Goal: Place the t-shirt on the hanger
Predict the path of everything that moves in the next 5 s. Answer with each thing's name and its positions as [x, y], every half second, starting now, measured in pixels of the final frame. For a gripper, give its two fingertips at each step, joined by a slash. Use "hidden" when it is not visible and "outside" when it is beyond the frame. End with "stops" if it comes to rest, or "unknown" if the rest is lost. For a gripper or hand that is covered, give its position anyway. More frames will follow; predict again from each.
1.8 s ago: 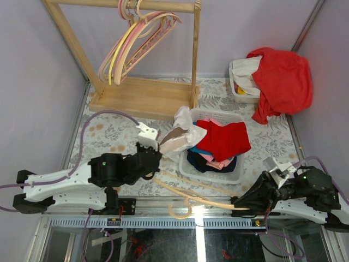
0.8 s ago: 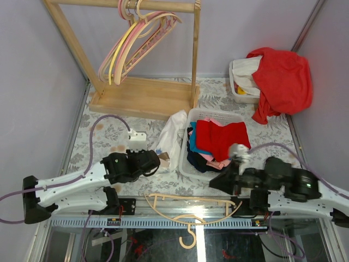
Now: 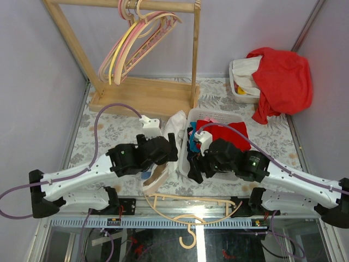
white printed t-shirt: [165, 154] [165, 154] [160, 142] [160, 142] [160, 143] [160, 145] [169, 150] [168, 148] [163, 144] [159, 140] [159, 146]
robot's left gripper: [156, 150]/[176, 150] [160, 164]/[165, 164] [156, 132]/[156, 132] [156, 130]/[156, 130] [157, 132]/[157, 132] [159, 134]/[159, 134] [144, 126]/[160, 127] [150, 132]/[166, 136] [165, 130]/[165, 130] [154, 124]/[154, 124] [155, 126]/[155, 126]
robot's right gripper: [188, 176]/[200, 165] [188, 185]/[196, 175] [181, 173]/[187, 168] [176, 147]/[180, 139] [174, 141]/[181, 133] [174, 135]/[174, 135] [168, 125]/[168, 125] [159, 115]/[159, 115] [157, 116]/[157, 116] [173, 129]/[176, 120] [187, 160]/[189, 151]

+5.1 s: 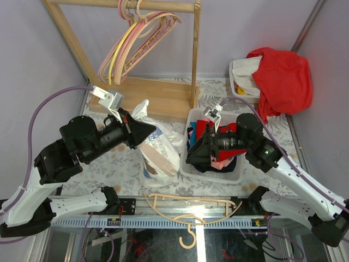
white printed t-shirt: [159, 147] [159, 147] [158, 146] [159, 140] [171, 137] [175, 139] [196, 143] [196, 155] [202, 153] stops
robot's left gripper: [155, 126]/[156, 126] [155, 127]/[156, 127] [155, 127]/[155, 127] [136, 118]/[139, 119] [132, 123]/[135, 123] [146, 121]/[147, 121] [204, 114]/[204, 114] [224, 142]/[235, 151] [177, 124]/[189, 132] [151, 138]/[165, 141] [146, 142]/[158, 144]
robot's right gripper: [186, 160]/[188, 151] [181, 148]/[183, 142] [178, 143]/[180, 140] [189, 120]/[189, 120] [204, 92]/[204, 92] [223, 99]/[223, 99] [242, 124]/[264, 123] [246, 124]/[268, 123] [209, 125]/[226, 120] [178, 144]/[193, 133] [184, 144]/[186, 142]

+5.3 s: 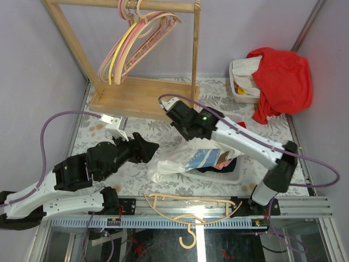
robot's left gripper: [147, 143]/[159, 145] [154, 144]/[168, 147] [167, 137]/[183, 140] [177, 136]/[190, 139] [179, 135]/[187, 136] [180, 138]/[187, 139] [179, 139]/[189, 140] [185, 139]/[185, 139] [182, 133]/[182, 133] [177, 138]/[177, 138] [179, 139]/[179, 139]
robot's right gripper: [189, 132]/[189, 132] [230, 121]/[230, 121] [243, 146]/[244, 146] [233, 149]/[248, 149] [213, 148]/[229, 144] [210, 148]/[226, 144] [206, 150]/[222, 145] [204, 152]/[219, 145] [197, 147]/[211, 140] [199, 146]/[205, 143] [202, 153]/[202, 153]

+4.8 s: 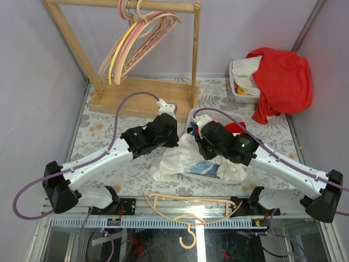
robot's left gripper: [178, 138]/[178, 139] [180, 140]/[181, 140] [185, 145]/[189, 146] [183, 151]/[188, 152] [184, 150]/[193, 152] [189, 147]/[190, 147] [183, 142]/[183, 142] [181, 141]/[181, 141] [180, 141]/[180, 141] [179, 141]/[179, 141] [176, 144]/[176, 144]
robot's right gripper: [201, 152]/[203, 150] [202, 158]/[202, 158] [201, 167]/[201, 167] [201, 172]/[201, 172] [201, 172]/[201, 172] [201, 172]/[201, 172] [200, 170]/[200, 170] [191, 154]/[204, 143] [187, 147]/[199, 139] [183, 154]/[189, 149] [185, 148]/[188, 147]

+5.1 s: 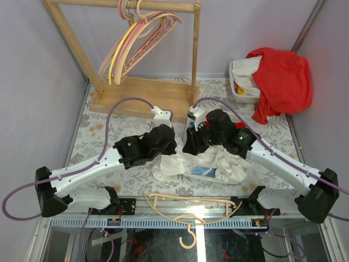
white printed t-shirt: [201, 159] [201, 159] [202, 159] [203, 159] [203, 159] [203, 160] [203, 161] [203, 160] [202, 160] [195, 142] [189, 141]
robot's left gripper: [176, 144]/[176, 144] [176, 144]/[176, 144] [172, 143]/[179, 144] [179, 144]/[188, 145] [179, 144]/[188, 145] [179, 144]/[188, 145] [182, 146]/[190, 147] [190, 145]/[194, 145] [180, 140]/[181, 140] [158, 93]/[159, 93] [150, 113]/[151, 113]
robot's right gripper: [183, 150]/[188, 146] [183, 151]/[183, 151] [193, 140]/[193, 140] [193, 142]/[194, 141] [191, 150]/[197, 145] [193, 147]/[193, 147] [194, 150]/[194, 150] [196, 150]/[196, 150] [197, 147]/[197, 147] [176, 110]/[176, 110] [185, 125]/[185, 125]

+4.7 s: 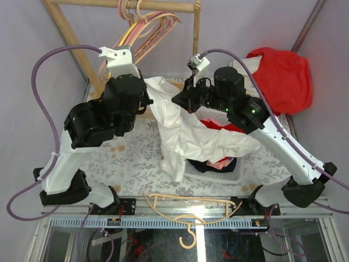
white printed t-shirt: [191, 133] [188, 145] [181, 135] [139, 137] [147, 150] [161, 156] stops
robot's left gripper: [143, 82]/[143, 82] [158, 130]/[158, 130] [143, 110]/[144, 110] [80, 78]/[80, 78] [155, 104]/[155, 104] [163, 128]/[163, 128] [170, 129]/[170, 129] [174, 129]/[174, 129] [173, 128]/[173, 128] [169, 127]/[169, 127] [166, 126]/[167, 126]
robot's right gripper: [173, 99]/[173, 99] [193, 138]/[193, 138] [164, 112]/[164, 112] [116, 76]/[116, 76] [159, 118]/[159, 118] [192, 140]/[192, 140] [198, 133]/[206, 129] [201, 155]/[213, 145] [189, 199]/[195, 188] [187, 221]/[191, 210] [179, 221]/[183, 213]

